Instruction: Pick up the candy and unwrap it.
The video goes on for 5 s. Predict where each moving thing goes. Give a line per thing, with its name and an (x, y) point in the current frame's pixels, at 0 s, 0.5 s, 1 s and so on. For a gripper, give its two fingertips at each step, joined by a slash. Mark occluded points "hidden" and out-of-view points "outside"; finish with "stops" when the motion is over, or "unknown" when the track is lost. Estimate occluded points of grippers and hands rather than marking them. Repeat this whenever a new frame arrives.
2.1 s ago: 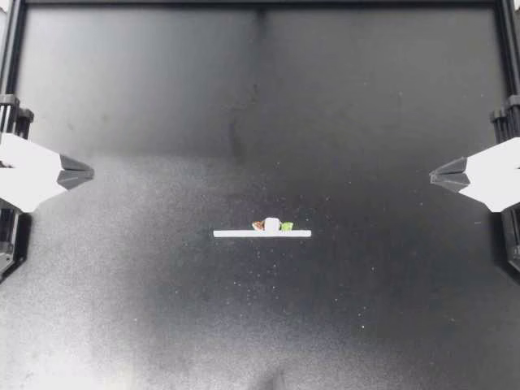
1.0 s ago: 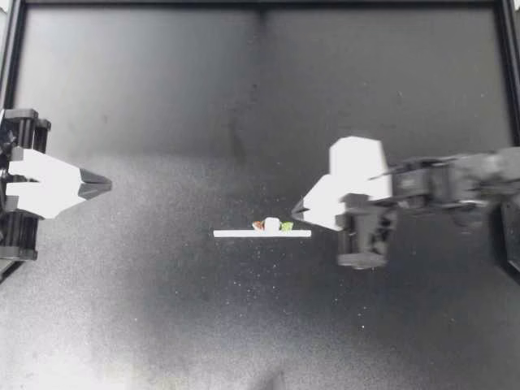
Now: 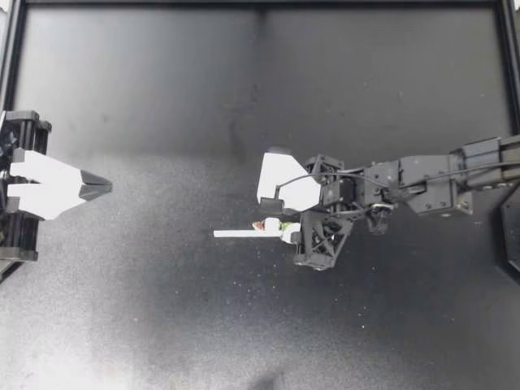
wrapped candy: (272, 225) (273, 225) (273, 221) (271, 208) (266, 207) (261, 207) (259, 206) (259, 205) (260, 201) stops
robot's left gripper: (99, 184)/(98, 188) (99, 184)/(98, 189) (103, 188)/(102, 192) (152, 197)/(151, 213) (212, 191)/(209, 231) (229, 187)/(228, 227) (236, 190)/(235, 224) (234, 206)/(234, 206) (226, 202)/(226, 202) (242, 202)/(242, 202) (230, 200)/(230, 200)
robot's right gripper: (287, 239)/(292, 205) (288, 235)/(291, 212) (291, 221)/(291, 221) (294, 202)/(294, 201) (285, 200)/(285, 200) (284, 207)/(284, 207) (280, 206)/(281, 206) (281, 206)/(281, 206) (294, 204)/(294, 204) (283, 200)/(283, 200) (292, 203)/(292, 203)

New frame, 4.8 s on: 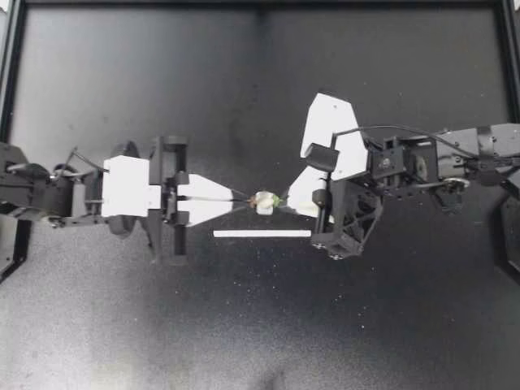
wrapped candy: (264, 202) (261, 199) (258, 199) (259, 203) (259, 204) (258, 210) (257, 217) (257, 220) (258, 220) (259, 217) (260, 212)
robot's left gripper: (238, 202)/(238, 202) (230, 199)/(230, 199) (234, 198)/(234, 198) (231, 200)/(231, 200) (230, 201)/(230, 201) (231, 207)/(231, 207) (230, 207)/(230, 207) (227, 209)/(227, 209) (227, 206)/(226, 210) (231, 176)/(231, 229) (250, 175)/(251, 228)
robot's right gripper: (288, 202)/(288, 202) (288, 202)/(288, 202) (280, 201)/(281, 199) (278, 212)/(284, 168) (267, 211)/(273, 169) (261, 217)/(268, 177) (260, 222)/(265, 186) (261, 208)/(261, 207) (263, 210)/(263, 209) (265, 203)/(265, 202) (264, 203)/(264, 202)

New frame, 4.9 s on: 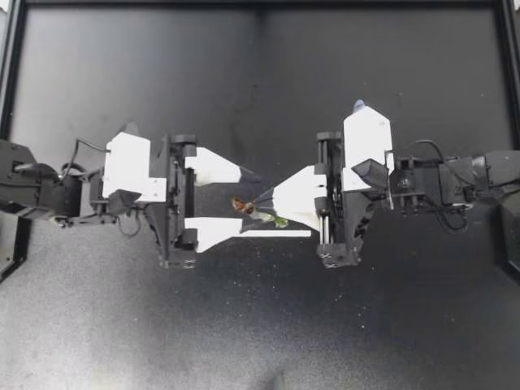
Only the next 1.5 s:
wrapped candy: (259, 214) (262, 206) (265, 197) (267, 191)
robot's left gripper: (248, 175)/(250, 227) (249, 151)/(256, 198) (239, 160)/(243, 188) (236, 169)/(237, 176)
robot's right gripper: (264, 203)/(264, 202) (267, 205)/(267, 204) (273, 192)/(273, 191) (273, 203)/(276, 175)

